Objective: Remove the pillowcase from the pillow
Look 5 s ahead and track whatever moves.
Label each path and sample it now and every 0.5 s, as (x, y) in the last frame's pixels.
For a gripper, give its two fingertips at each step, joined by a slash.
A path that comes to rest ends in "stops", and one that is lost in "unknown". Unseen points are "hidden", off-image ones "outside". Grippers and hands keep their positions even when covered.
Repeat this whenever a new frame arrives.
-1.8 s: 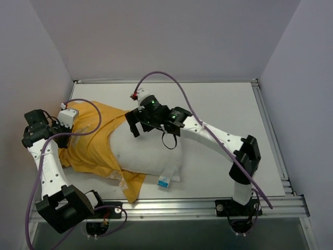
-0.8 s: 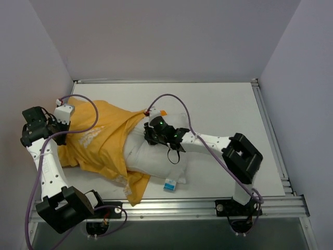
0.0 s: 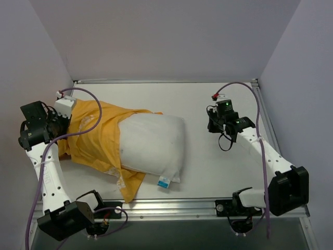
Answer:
white pillow: (133, 141) (134, 140) (134, 140) (136, 135) (137, 130) (137, 126) (142, 122) (144, 121) (146, 120) (151, 121) (159, 121)
yellow pillowcase: (99, 142) (99, 141) (99, 140) (99, 136) (99, 132) (98, 130) (104, 129) (108, 129) (108, 124) (107, 118) (113, 121)
robot's left gripper: (66, 130)/(66, 130) (69, 129)/(69, 129) (69, 128)/(69, 128) (70, 128)/(70, 128) (71, 128)/(71, 128) (70, 126)/(70, 126) (70, 125)/(70, 125) (83, 99)/(100, 111) (113, 126)/(122, 144) (120, 119)/(120, 119) (97, 115)/(97, 115)
robot's right gripper: (208, 127)/(208, 127) (167, 163)/(183, 155) (156, 184)/(160, 165) (155, 170)/(155, 156) (157, 157)/(155, 146) (162, 148)/(161, 137) (163, 132)/(163, 131) (162, 124)/(162, 123) (162, 120)/(163, 120) (171, 118)/(171, 118) (190, 117)/(190, 117)

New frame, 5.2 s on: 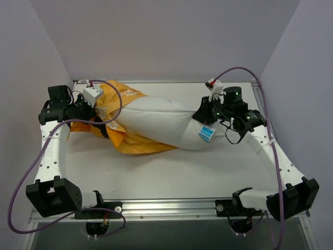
white pillow: (162, 121) (160, 122) (160, 122) (160, 122) (158, 124) (157, 125) (165, 121) (159, 118) (140, 121) (138, 129) (135, 146)
yellow pillowcase: (116, 122) (112, 121) (114, 120) (114, 120) (114, 121) (114, 121) (119, 123) (111, 125) (91, 125) (80, 131) (84, 143)
robot's left gripper: (94, 114)/(94, 114) (88, 115)/(88, 115) (92, 106)/(93, 106) (93, 105)/(93, 105) (94, 106)/(94, 106) (95, 106)/(95, 106) (101, 106)/(101, 106) (82, 106)/(82, 106) (83, 119)/(83, 119) (85, 133)/(87, 133) (84, 119)/(99, 135)
robot's right gripper: (194, 116)/(195, 116) (200, 114)/(201, 114) (185, 113)/(192, 108) (152, 110)/(166, 95) (147, 126)/(159, 112) (153, 121)/(153, 121) (180, 106)/(181, 105) (210, 105)/(210, 105) (204, 118)/(205, 118) (145, 107)/(152, 104) (145, 145)/(151, 143)

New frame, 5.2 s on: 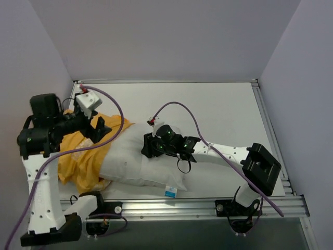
white pillow: (133, 155) (134, 156) (135, 156) (135, 155) (134, 155) (134, 151) (135, 148) (136, 152) (135, 165) (133, 173) (145, 167)
yellow pillowcase: (86, 149) (83, 148) (82, 149) (81, 149) (79, 150) (80, 151) (81, 150) (81, 150) (81, 153) (79, 156) (88, 154)
robot's left gripper: (98, 114)/(112, 129) (117, 115)/(124, 121) (125, 121)/(133, 130) (119, 122)/(125, 127) (118, 120)/(118, 120) (113, 117)/(113, 117) (113, 117)/(113, 117) (111, 115)/(111, 115) (106, 118)/(106, 118) (103, 120)/(103, 120) (98, 124)/(98, 124)
robot's right gripper: (143, 152)/(148, 150) (146, 155)/(153, 152) (153, 151)/(161, 148) (153, 151)/(161, 148) (151, 151)/(164, 144) (138, 124)/(151, 113) (124, 130)/(133, 115) (125, 135)/(133, 121) (132, 152)/(141, 137) (132, 154)/(132, 153) (153, 140)/(154, 139)

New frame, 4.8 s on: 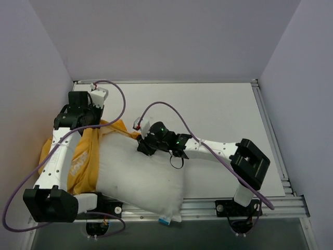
white pillow: (134, 173) (159, 159) (168, 152) (174, 148) (179, 145) (183, 144) (190, 144) (199, 143) (199, 143) (206, 140) (207, 143)
yellow pillowcase: (78, 156) (100, 153) (106, 146) (108, 143) (112, 141) (116, 139) (123, 138) (135, 132) (137, 132) (140, 126) (103, 127)
robot's left gripper: (98, 121)/(98, 121) (99, 123)/(99, 123) (92, 120)/(92, 120) (91, 121)/(92, 121) (94, 121)/(94, 121) (91, 116)/(91, 116) (94, 109)/(107, 117) (93, 120)/(105, 131) (111, 143)/(119, 157) (105, 136)/(105, 136) (43, 97)/(43, 97)
robot's right gripper: (138, 149)/(139, 148) (169, 134)/(170, 133) (187, 127)/(188, 126) (197, 121)/(198, 121) (209, 117)/(210, 117) (212, 113)/(213, 113) (215, 122)/(216, 122) (219, 120)/(220, 120) (219, 120)/(220, 120) (224, 120)/(225, 120) (232, 119)/(233, 119)

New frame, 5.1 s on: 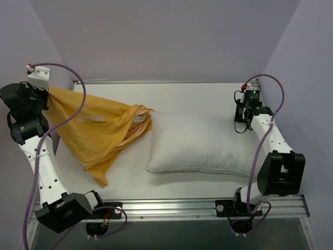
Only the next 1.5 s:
white pillow: (207, 143) (207, 136) stops
yellow pillowcase: (96, 127) (80, 124) (102, 143) (105, 146)
robot's left gripper: (38, 92)/(38, 92) (67, 79)/(67, 79) (98, 101)/(113, 111) (69, 139)/(87, 142)
robot's right gripper: (236, 118)/(237, 118) (238, 113)/(239, 113) (233, 106)/(250, 112) (236, 103)/(254, 110)

